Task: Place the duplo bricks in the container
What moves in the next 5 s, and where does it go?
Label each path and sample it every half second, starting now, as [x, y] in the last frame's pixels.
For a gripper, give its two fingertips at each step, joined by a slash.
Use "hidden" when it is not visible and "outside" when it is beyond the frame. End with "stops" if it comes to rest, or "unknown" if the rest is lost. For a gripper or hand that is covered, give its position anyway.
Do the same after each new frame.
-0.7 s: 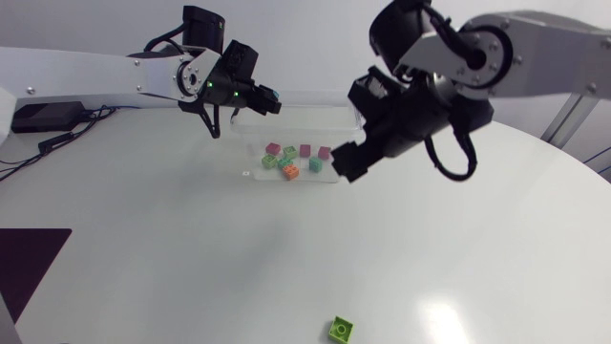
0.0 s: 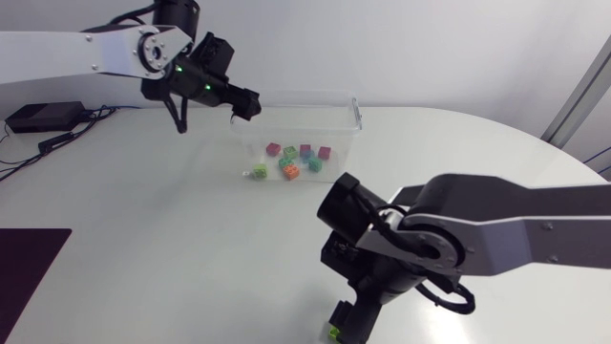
lime green duplo brick: [339, 331] [339, 328] [339, 326] hidden hidden hidden hidden hidden hidden [333, 157] [333, 157]
red duplo brick: hidden hidden hidden hidden hidden hidden hidden hidden [160, 293] [204, 174] [240, 112]
robot's left gripper: [233, 104]/[262, 117] [176, 155]/[207, 177] [141, 235]/[171, 262] [120, 288]/[149, 317] [99, 331]/outside outside outside outside [144, 292]/[154, 300] [194, 154]/[205, 160] [236, 110]/[247, 114]
robot's right gripper: [343, 322]/[364, 282] outside/[356, 304] outside/[357, 315] [347, 322]/[354, 307] [340, 250]/[350, 238] [346, 178]/[358, 170] [345, 137]/[358, 132] [331, 119]/[343, 115] [329, 113]/[340, 110] [319, 118]/[347, 110] [336, 122]/[373, 110]

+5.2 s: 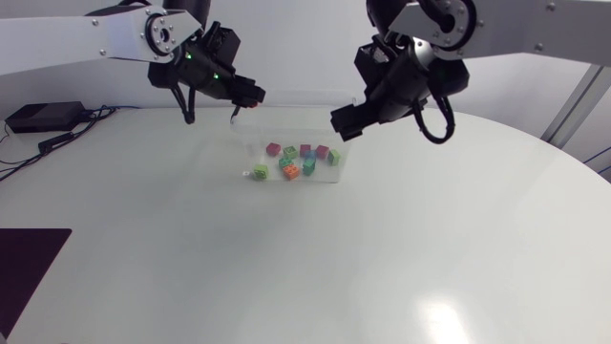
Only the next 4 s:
red duplo brick: [252, 101] [273, 160] [275, 162] stops
teal duplo brick: [285, 164] [286, 164] [298, 160] stops
robot's left gripper: [246, 104]/[257, 107] [254, 98]/[277, 106] [223, 95]/[254, 104] [124, 81]/[168, 88] [68, 126]/[115, 129] [51, 140]/[103, 143] [39, 142]/[101, 149] [51, 175]/[112, 182] [76, 210]/[130, 213]
robot's right gripper: [343, 138]/[382, 123] [366, 183]/[406, 165] [393, 193]/[437, 174] [428, 192]/[476, 176] [460, 188]/[514, 177] [495, 193]/[556, 184] [498, 197]/[561, 186] [491, 205]/[552, 198] [482, 212]/[537, 210]

